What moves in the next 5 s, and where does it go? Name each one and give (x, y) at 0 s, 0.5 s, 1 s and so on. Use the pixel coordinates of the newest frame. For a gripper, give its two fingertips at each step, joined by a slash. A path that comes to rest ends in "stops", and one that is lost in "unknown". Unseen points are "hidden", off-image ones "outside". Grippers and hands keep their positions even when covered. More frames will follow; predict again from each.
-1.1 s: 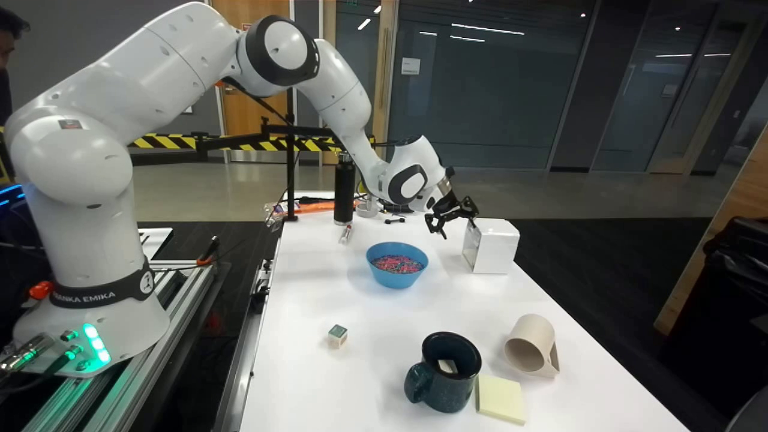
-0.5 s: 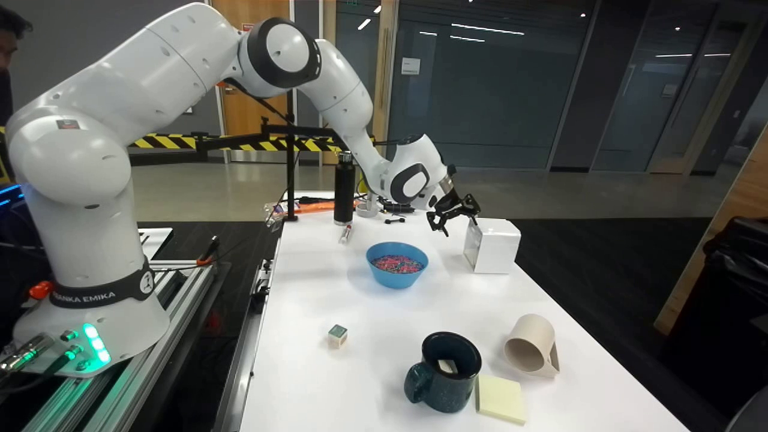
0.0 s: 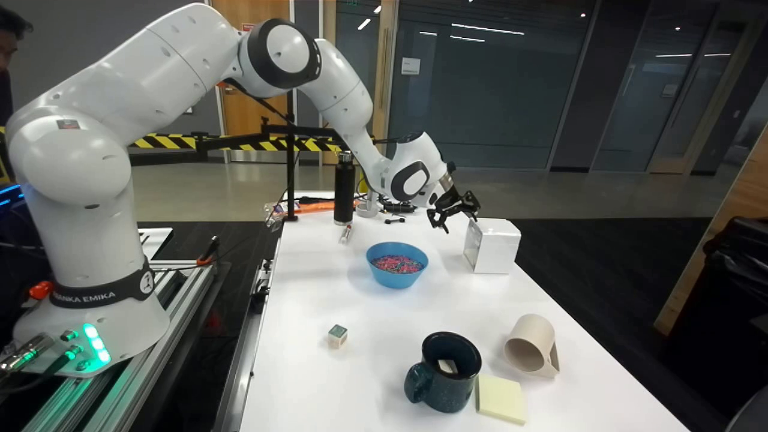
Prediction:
gripper: (449, 230)/(475, 220) (446, 231)/(472, 220) (446, 232)/(472, 221) (447, 234)/(472, 223) (448, 233)/(474, 223) (453, 231)/(477, 221) (461, 230)/(472, 226) (463, 232)/(465, 232) (457, 238)/(457, 238) (449, 242)/(449, 242) (441, 240)/(441, 240)

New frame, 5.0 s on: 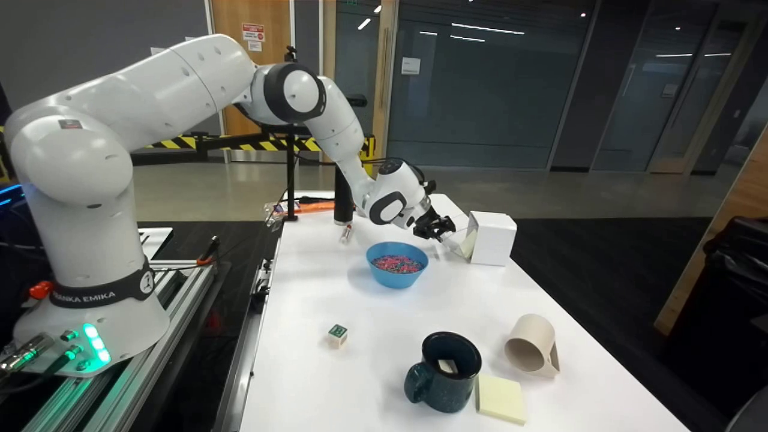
white box with clear tilt-out bin: (488, 238) (466, 236) (470, 236) (476, 236) (477, 236) (478, 235) (483, 236) (488, 236) stops
gripper: (441, 240)/(441, 240) (426, 231)/(426, 231) (426, 236)/(426, 236) (430, 241)/(431, 241) (430, 243)/(430, 243) (430, 249)/(430, 249) (432, 248)/(432, 248) (429, 247)/(442, 244) (426, 245)/(450, 240) (432, 240)/(456, 231) (434, 225)/(456, 212)

